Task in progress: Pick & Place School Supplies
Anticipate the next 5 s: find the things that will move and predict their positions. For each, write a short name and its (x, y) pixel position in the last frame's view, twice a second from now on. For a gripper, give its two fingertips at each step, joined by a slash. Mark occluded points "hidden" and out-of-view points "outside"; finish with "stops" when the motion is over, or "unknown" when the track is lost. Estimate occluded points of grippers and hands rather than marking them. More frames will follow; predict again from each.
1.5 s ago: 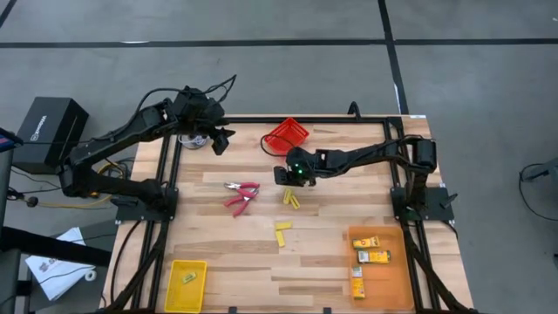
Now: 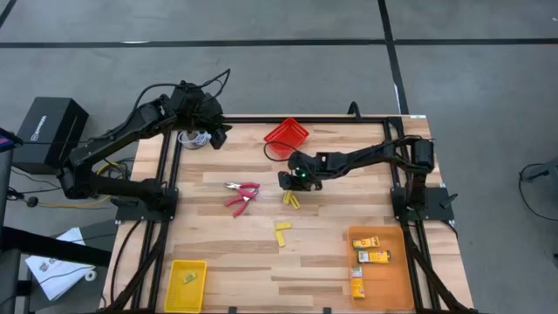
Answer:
small yellow eraser: (287, 197) (284, 198) (281, 198) (273, 194) (260, 182) (255, 187) (234, 200) (218, 162) (215, 124) (215, 116) (215, 115)
robot's left gripper: (226, 119)/(232, 127) (226, 119)/(232, 127) (226, 119)/(232, 127) (226, 118)/(232, 126) (223, 115)/(228, 123) (198, 112)/(203, 120) (191, 109)/(196, 117) (195, 120)/(200, 128) (208, 114)/(209, 121) (224, 114)/(224, 121) (221, 114)/(221, 120)
robot's right gripper: (283, 190)/(290, 191) (278, 195)/(284, 196) (281, 197)/(282, 197) (263, 176)/(264, 176) (254, 174)/(255, 174) (247, 182)/(247, 182) (230, 196)/(230, 196) (210, 156)/(210, 155) (213, 112)/(213, 111) stops

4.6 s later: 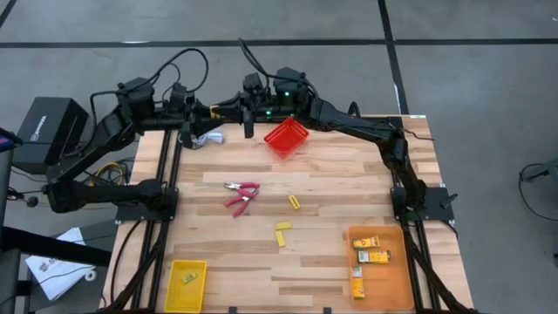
small yellow eraser: (215, 116) (215, 115) (217, 117) (218, 119) (218, 118) (217, 117) (217, 115) (206, 151) (200, 195) (197, 247) (191, 279)
robot's left gripper: (224, 114)/(225, 121) (220, 114)/(220, 120) (221, 118)/(221, 119) (221, 116)/(221, 119) (221, 115)/(221, 121) (222, 117)/(222, 120) (222, 116)/(222, 118) (219, 135)/(219, 136) (194, 202)/(194, 203) (193, 252)/(193, 254) (185, 283)/(185, 284)
robot's right gripper: (213, 108)/(213, 107) (213, 108)/(213, 107) (215, 103)/(215, 102) (216, 113)/(216, 112) (215, 111)/(215, 110) (215, 110)/(215, 109) (215, 110)/(215, 107) (231, 78)/(232, 66) (277, 61)/(278, 49) (281, 80)/(282, 68) (281, 83)/(281, 72)

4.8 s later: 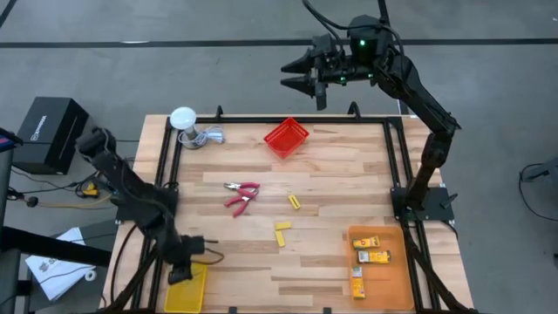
small yellow eraser: (194, 275) (190, 282) stops
robot's left gripper: (190, 278)/(190, 279) (184, 285)/(184, 287) (181, 284)/(182, 290) (195, 271)/(195, 275) (220, 192)/(220, 196) (244, 169)/(245, 172) (276, 197)/(276, 200) (286, 195)/(286, 195) (294, 197)/(294, 197) stops
robot's right gripper: (281, 82)/(282, 71) (281, 85)/(281, 74) (280, 83)/(280, 72) (279, 66)/(279, 54) (279, 66)/(279, 54) (285, 92)/(287, 84) (305, 105)/(309, 97) (312, 97)/(315, 91) (320, 88)/(323, 83) (343, 74)/(347, 69) (347, 76)/(350, 71)

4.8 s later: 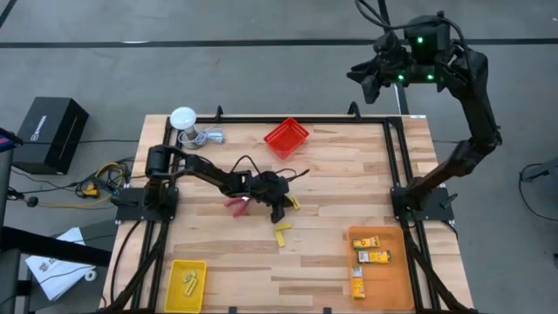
robot's left gripper: (294, 203)/(294, 204) (296, 200)/(296, 201) (293, 197)/(293, 197) (297, 197)/(297, 197) (295, 204)/(295, 204) (294, 206)/(294, 206) (292, 209)/(292, 209) (287, 215)/(287, 215) (285, 221)/(285, 221) (281, 218)/(281, 218) (274, 201)/(273, 205)

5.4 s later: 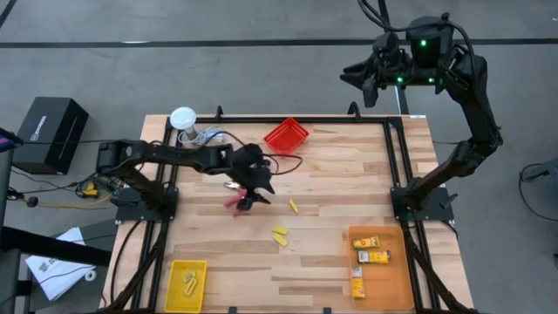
small yellow eraser: (293, 206) (293, 206) (293, 206) (293, 206) (293, 206) (294, 206) (295, 206) (299, 196) (296, 142) (283, 117) (265, 109)
robot's left gripper: (274, 194)/(270, 203) (291, 198)/(287, 205) (293, 206)/(288, 213) (295, 203)/(290, 210) (297, 201)/(292, 208) (295, 203)/(291, 209) (294, 206)/(290, 212) (299, 199)/(299, 200) (300, 143)/(300, 144) (280, 117)/(281, 118) (265, 102)/(266, 104)

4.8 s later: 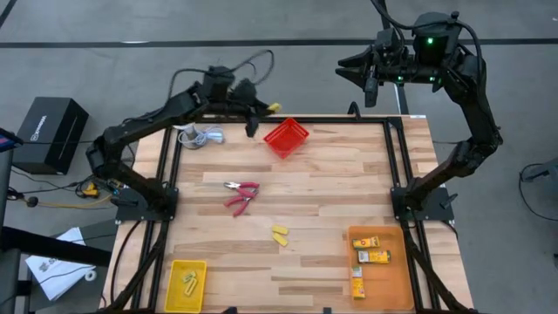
small yellow eraser: (274, 107) (252, 111) (231, 115) (216, 189) (206, 257) (197, 270) (193, 271) (193, 276) stops
robot's left gripper: (273, 109)/(273, 110) (254, 114)/(254, 115) (233, 121)/(233, 122) (214, 194)/(213, 195) (203, 263)/(203, 264) (184, 283)/(184, 285) (188, 276)/(188, 277) (187, 278)/(190, 283) (200, 272)/(201, 274) (202, 175)/(199, 177) (214, 161)/(214, 161)
robot's right gripper: (335, 71)/(338, 64) (336, 72)/(337, 65) (335, 74)/(337, 67) (336, 75)/(338, 68) (336, 78)/(337, 71) (335, 81)/(336, 74) (335, 81)/(336, 74) (334, 78)/(335, 71) (334, 75)/(335, 68) (325, 115)/(325, 111) (303, 177)/(303, 177)

